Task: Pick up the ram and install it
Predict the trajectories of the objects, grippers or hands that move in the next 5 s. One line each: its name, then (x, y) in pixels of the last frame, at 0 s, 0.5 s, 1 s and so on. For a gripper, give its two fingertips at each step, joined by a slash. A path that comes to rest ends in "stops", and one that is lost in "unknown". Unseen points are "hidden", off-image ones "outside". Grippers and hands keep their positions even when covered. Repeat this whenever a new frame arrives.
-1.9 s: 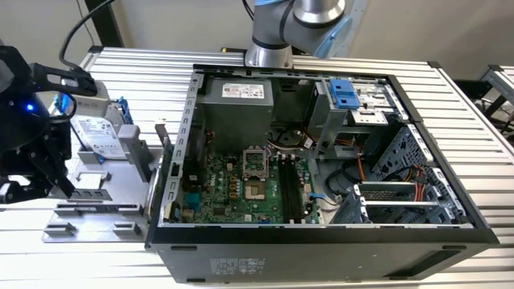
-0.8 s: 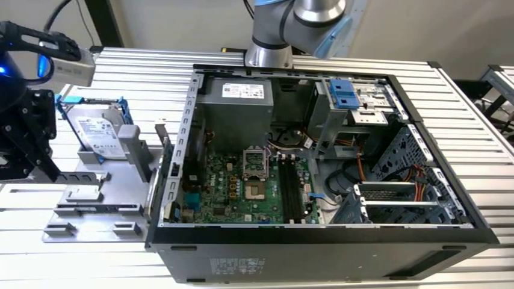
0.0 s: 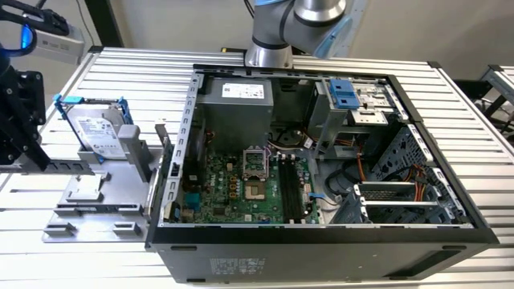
RAM stick: (42, 166) (34, 158) (24, 148) (14, 137) (6, 128) (4, 126) (3, 124) (1, 121) (0, 118) (0, 115) (0, 113)
gripper: (41, 165)/(41, 165) (34, 157)/(34, 157) (25, 147)/(25, 147) (16, 137)/(16, 137) (7, 126)/(7, 126) (4, 123)/(4, 123) (4, 123)/(4, 123) (1, 120)/(1, 120) outside outside outside

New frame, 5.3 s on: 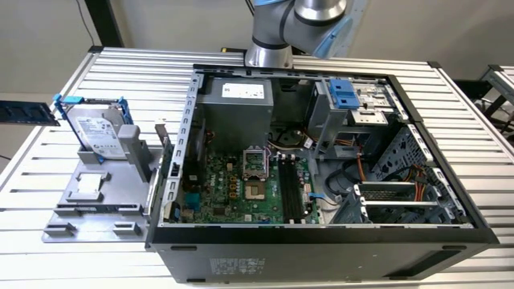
RAM stick: (0, 112) (0, 108) (0, 108) (0, 108) (1, 108) (4, 108) (10, 108) (30, 107) (50, 107) (71, 106) (96, 105)
gripper: outside outside outside outside outside (2, 106)/(2, 106) (13, 106)/(13, 106) (28, 105)/(28, 105) (50, 105)/(50, 105) (77, 105)/(77, 105) (102, 105)/(102, 105)

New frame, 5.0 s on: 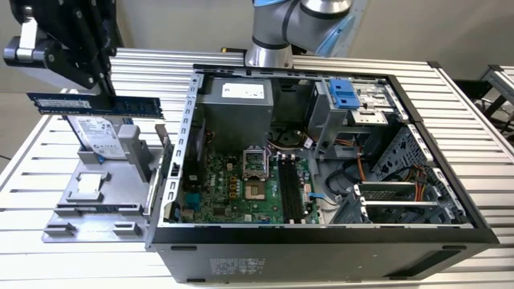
RAM stick: (96, 105) (111, 105) (126, 105) (141, 106) (154, 107) (168, 107) (182, 108) (196, 107) (208, 107) (218, 106) (229, 106)
gripper: (102, 105)/(102, 105) (120, 105)/(120, 105) (136, 105)/(136, 105) (151, 105)/(151, 105) (165, 106)/(165, 106) (178, 107)/(178, 107) (190, 108)/(190, 108) (204, 108)/(204, 108) (215, 107)/(215, 107) (225, 107)/(225, 107) (236, 106)/(236, 106)

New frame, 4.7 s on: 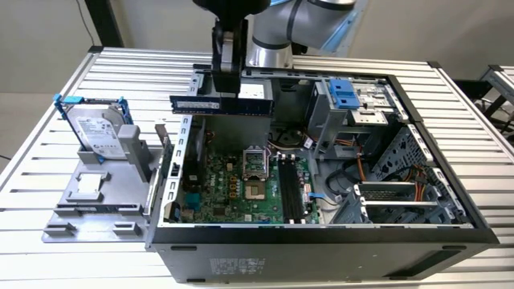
RAM stick: (222, 106) (234, 105) (245, 106) (257, 106) (266, 106) (275, 106) (285, 106) (297, 106) (308, 106) (317, 106) (325, 106)
gripper: (229, 106)/(229, 106) (240, 106)/(240, 106) (252, 106)/(252, 106) (262, 106)/(262, 106) (272, 106)/(272, 106) (280, 107)/(280, 107) (290, 107)/(290, 107) (302, 107)/(302, 107) (313, 107)/(313, 107) (321, 107)/(321, 107) (329, 106)/(329, 106)

